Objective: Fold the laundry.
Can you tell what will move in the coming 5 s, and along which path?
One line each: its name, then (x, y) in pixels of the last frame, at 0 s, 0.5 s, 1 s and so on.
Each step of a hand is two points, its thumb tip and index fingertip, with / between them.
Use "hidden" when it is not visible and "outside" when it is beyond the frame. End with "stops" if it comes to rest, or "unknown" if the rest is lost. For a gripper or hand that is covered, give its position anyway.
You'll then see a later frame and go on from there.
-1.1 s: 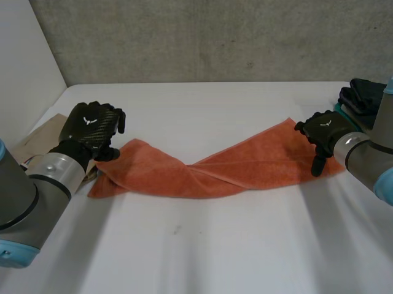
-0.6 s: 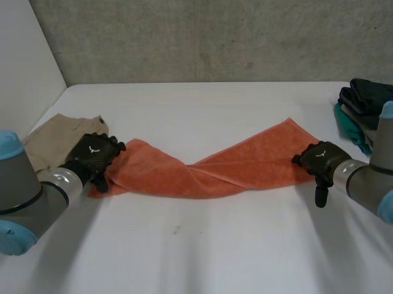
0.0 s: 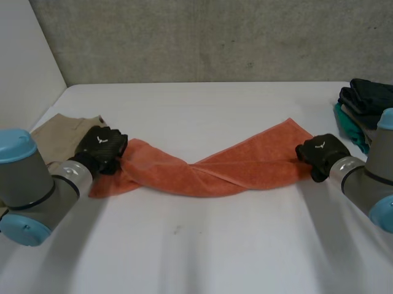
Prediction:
orange towel: (215, 165) (171, 134) (165, 146) (181, 158) (190, 83) (197, 105) (201, 141) (187, 101) (189, 83) (205, 160) (204, 166)
left robot hand: (117, 167)/(123, 154) (80, 67)/(79, 55) (100, 74)/(99, 63) (95, 101)/(94, 90) (81, 67)/(83, 56) (113, 125)/(127, 85) (142, 176)/(160, 121) (107, 94)/(116, 62) (76, 42)/(78, 33) (125, 185)/(131, 162) (116, 204)/(126, 151)
right robot hand: (316, 178)/(300, 159) (329, 116)/(312, 89) (278, 189)/(261, 152) (305, 127)/(296, 115) (319, 56)/(313, 49) (294, 56)/(286, 45) (257, 52)/(245, 33) (271, 22)/(260, 3) (304, 45)/(294, 31) (290, 164)/(277, 145) (313, 177)/(289, 133)

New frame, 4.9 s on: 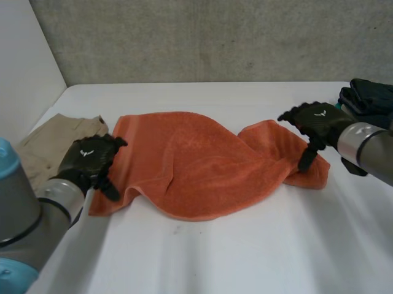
orange towel: (204, 166) (203, 165) (200, 159) (197, 142) (203, 105) (211, 65) (218, 132) (221, 145) (220, 147) (218, 151) (219, 151)
left robot hand: (116, 197)/(125, 144) (119, 208)/(127, 171) (118, 185)/(121, 172) (94, 151)/(95, 139) (54, 104)/(55, 91) outside (118, 158)/(125, 142) (115, 164)/(119, 148) (110, 173)/(116, 148) (103, 201)/(114, 149) (123, 196)/(129, 156)
right robot hand: (303, 168)/(279, 119) (326, 195)/(304, 162) (310, 187)/(291, 159) (322, 147)/(311, 123) (365, 93)/(362, 65) outside (340, 147)/(327, 132) (334, 180)/(319, 157) (332, 182)/(317, 157) (338, 165)/(334, 156) (341, 164)/(337, 155)

